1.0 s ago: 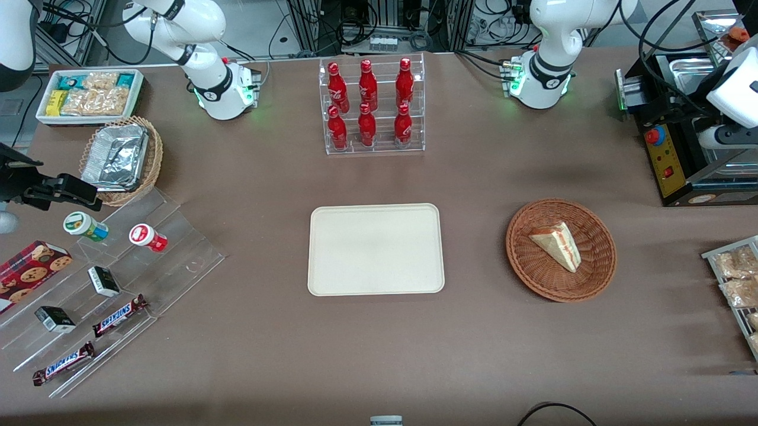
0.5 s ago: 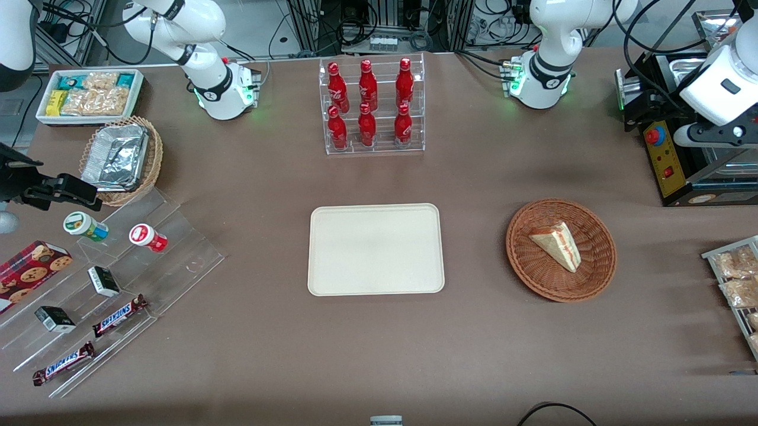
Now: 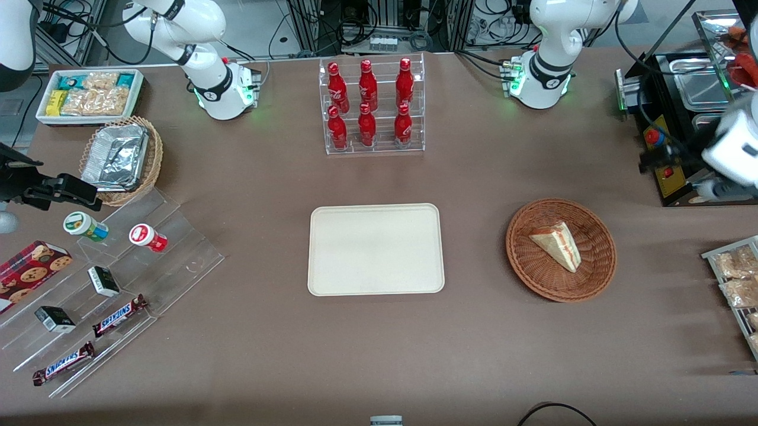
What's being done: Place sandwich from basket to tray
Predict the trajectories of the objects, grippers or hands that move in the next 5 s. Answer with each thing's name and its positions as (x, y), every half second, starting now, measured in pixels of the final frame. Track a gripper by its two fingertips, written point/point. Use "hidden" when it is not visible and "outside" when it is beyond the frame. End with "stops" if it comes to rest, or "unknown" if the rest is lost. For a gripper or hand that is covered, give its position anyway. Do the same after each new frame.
triangular sandwich: (558, 245) (558, 245) (558, 245) (558, 245) (558, 245) (558, 245) (560, 244) (556, 245) (513, 248) (442, 251) (398, 249)
gripper: (643, 170)/(690, 165) (629, 222)/(661, 201) (602, 233)/(626, 207) (564, 242)/(588, 218) (550, 244)/(574, 221) (553, 245)/(574, 223) (554, 241)/(567, 227) (559, 237)/(565, 230) (514, 233)/(519, 230) (434, 239)/(439, 237) (392, 238)/(397, 237)

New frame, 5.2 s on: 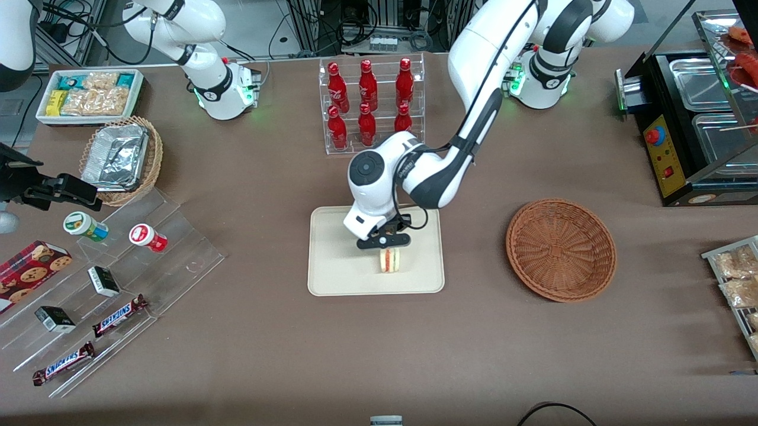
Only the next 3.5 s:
gripper: (387, 236)/(392, 235) (379, 234)/(386, 233) (366, 236)/(394, 235) (373, 239)/(408, 232) (441, 241)/(479, 224) (553, 205)/(598, 186) (638, 164)/(689, 154) (667, 126)/(718, 125)

